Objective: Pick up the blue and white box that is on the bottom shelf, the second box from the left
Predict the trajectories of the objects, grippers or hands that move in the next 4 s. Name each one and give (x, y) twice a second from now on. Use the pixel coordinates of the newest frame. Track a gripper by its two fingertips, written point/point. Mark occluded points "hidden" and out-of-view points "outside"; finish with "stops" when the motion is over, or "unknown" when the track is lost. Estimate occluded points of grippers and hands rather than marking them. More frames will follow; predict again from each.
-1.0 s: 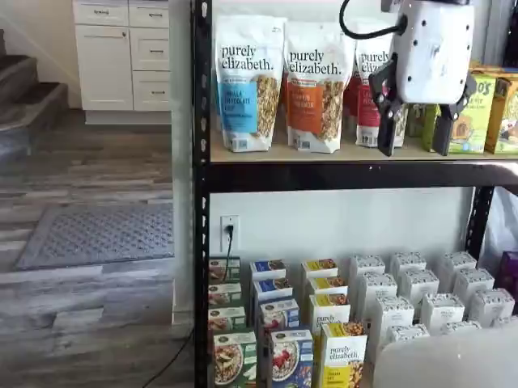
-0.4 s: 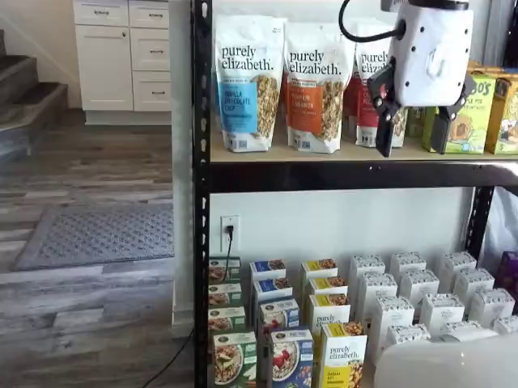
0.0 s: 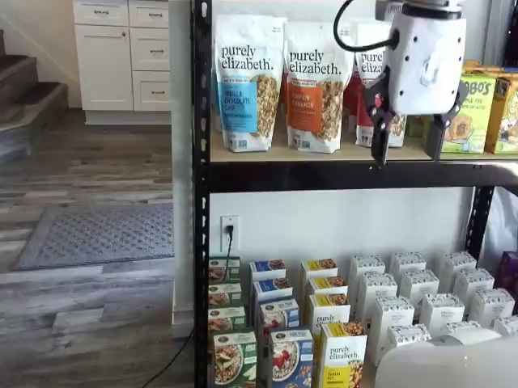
white gripper with black fingers: (380, 164)/(434, 160) (363, 198)/(414, 196) (346, 238)/(397, 234) (331, 276)/(376, 273) (314, 302)/(357, 298) (301, 319)/(341, 315) (295, 335)/(333, 330) (290, 340)/(328, 335) (286, 346)/(322, 340)

